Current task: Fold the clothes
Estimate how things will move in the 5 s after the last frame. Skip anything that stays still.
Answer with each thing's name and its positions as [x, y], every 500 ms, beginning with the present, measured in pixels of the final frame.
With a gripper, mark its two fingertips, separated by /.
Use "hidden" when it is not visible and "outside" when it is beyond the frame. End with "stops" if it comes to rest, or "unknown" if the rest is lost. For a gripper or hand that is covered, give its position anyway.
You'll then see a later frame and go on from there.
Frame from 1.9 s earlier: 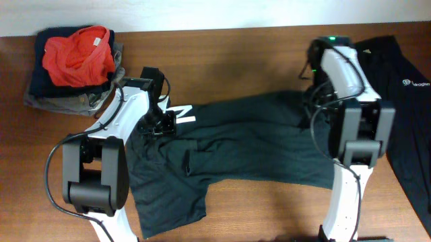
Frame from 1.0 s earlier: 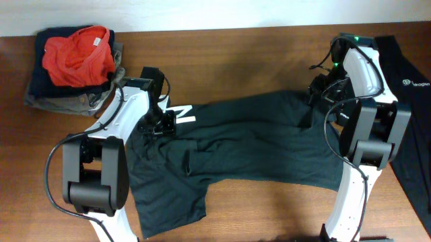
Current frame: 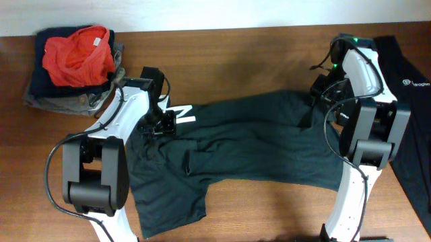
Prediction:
robot's left gripper: [157, 137]/[173, 136] [157, 137]/[173, 135] [157, 137]/[173, 135] [157, 136]/[173, 134] [157, 137]/[173, 136] [157, 137]/[173, 135] [157, 137]/[173, 135] [157, 137]/[173, 135] [154, 136]/[171, 135] [141, 135]/[157, 132] [141, 129]/[156, 126]
robot's right gripper: [312, 104]/[326, 112] [316, 107]/[324, 111] [321, 111]/[321, 111] [311, 103]/[326, 111] [301, 102]/[316, 109] [310, 104]/[323, 111] [312, 108]/[319, 111] [322, 115]/[322, 115] [335, 126]/[335, 126] [336, 141]/[340, 142] [334, 127]/[361, 132]

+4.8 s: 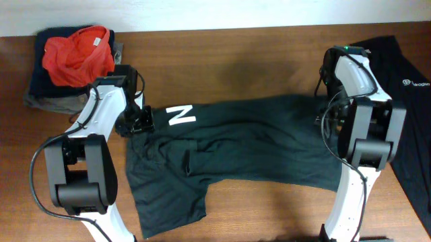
dark green T-shirt with white lettering: [228, 151] [229, 152] [230, 152] [228, 150] [228, 146] [234, 143] stops
robot's left gripper: [136, 135]/[151, 131] [162, 127]/[167, 127] [170, 131]/[171, 131] [159, 118]/[160, 118] [134, 110]/[134, 110] [119, 105]/[119, 105] [95, 84]/[113, 79] [75, 76]/[112, 63] [74, 133]/[116, 119] [110, 184]/[143, 171] [119, 188]/[147, 174]
robot's right gripper: [329, 137]/[362, 142] [328, 116]/[331, 116] [320, 113]/[320, 113] [319, 108]/[319, 108] [328, 103]/[328, 104] [337, 103]/[344, 105] [343, 74]/[367, 83] [359, 52]/[394, 69] [345, 115]/[386, 132] [324, 153]/[356, 175] [315, 166]/[343, 190]

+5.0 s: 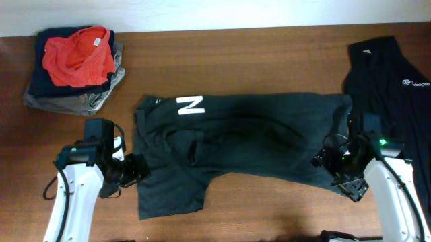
robot's left gripper: [119, 188]/[147, 174] [122, 190]/[146, 176] [125, 194]/[146, 182] [130, 198]/[150, 186] [133, 196]/[153, 184] [139, 194]/[156, 184] [139, 194]/[156, 184] [139, 194]/[156, 184] [150, 187]/[150, 187] [151, 191]/[151, 191] [149, 177]/[149, 177]
robot's right gripper: [315, 166]/[343, 190] [315, 167]/[341, 192] [317, 165]/[343, 190] [316, 163]/[341, 188] [316, 161]/[338, 187] [316, 166]/[338, 193] [335, 172]/[353, 202] [332, 175]/[347, 205] [336, 177]/[344, 197] [339, 191]/[339, 191] [345, 185]/[346, 186]

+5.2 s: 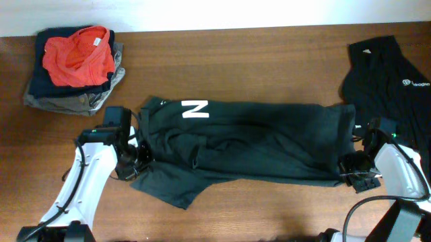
dark green T-shirt with white lettering: [239, 145] [244, 138] [247, 132] [246, 129] [244, 127] [241, 126] stops
robot's left gripper: [149, 166]/[149, 166] [149, 142]/[149, 142] [149, 127]/[149, 127] [145, 108]/[145, 108] [143, 106]/[144, 106] [142, 105]/[148, 102] [132, 114]/[150, 106] [131, 150]/[151, 140] [149, 159]/[164, 148] [153, 145]/[167, 135] [158, 149]/[172, 139]
robot's right gripper: [346, 181]/[347, 182] [347, 168]/[347, 168] [347, 157]/[347, 158] [345, 141]/[345, 141] [338, 128]/[338, 128] [332, 124]/[337, 135] [330, 115]/[350, 139] [335, 121]/[362, 145] [330, 122]/[357, 147] stops

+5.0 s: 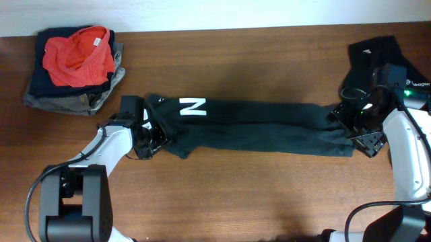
robot's left gripper: [158, 149]/[172, 139] [161, 146]/[169, 140] [161, 138]/[164, 136] [162, 121]/[162, 121] [159, 111]/[159, 111] [160, 108]/[161, 108] [153, 114]/[169, 105] [147, 124]/[170, 113] [164, 133]/[185, 123] [171, 128]/[183, 122] [184, 118]/[184, 118]

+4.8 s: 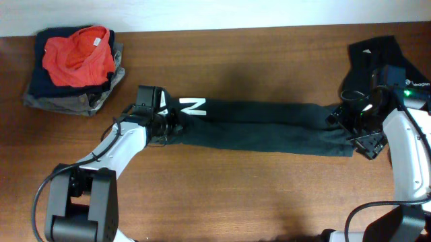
dark green T-shirt with white lettering: [242, 125] [242, 125] [242, 125] [242, 125] [242, 125] [242, 125] [242, 125] [240, 125] [233, 126] stops
robot's left gripper: [180, 123]/[180, 123] [186, 111]/[186, 111] [192, 102]/[192, 102] [192, 104]/[194, 103] [190, 107]/[199, 102] [178, 93]/[191, 87] [166, 106]/[178, 99] [147, 119]/[158, 113] [128, 107]/[141, 100] [152, 122]/[164, 116] [157, 130]/[169, 124]
robot's right gripper: [330, 125]/[356, 149] [329, 124]/[356, 149] [329, 124]/[356, 148] [329, 124]/[356, 148] [328, 129]/[354, 153] [327, 130]/[354, 154] [326, 129]/[352, 153] [311, 130]/[339, 150] [286, 130]/[303, 135] [285, 136]/[285, 136] [302, 137]/[302, 137]

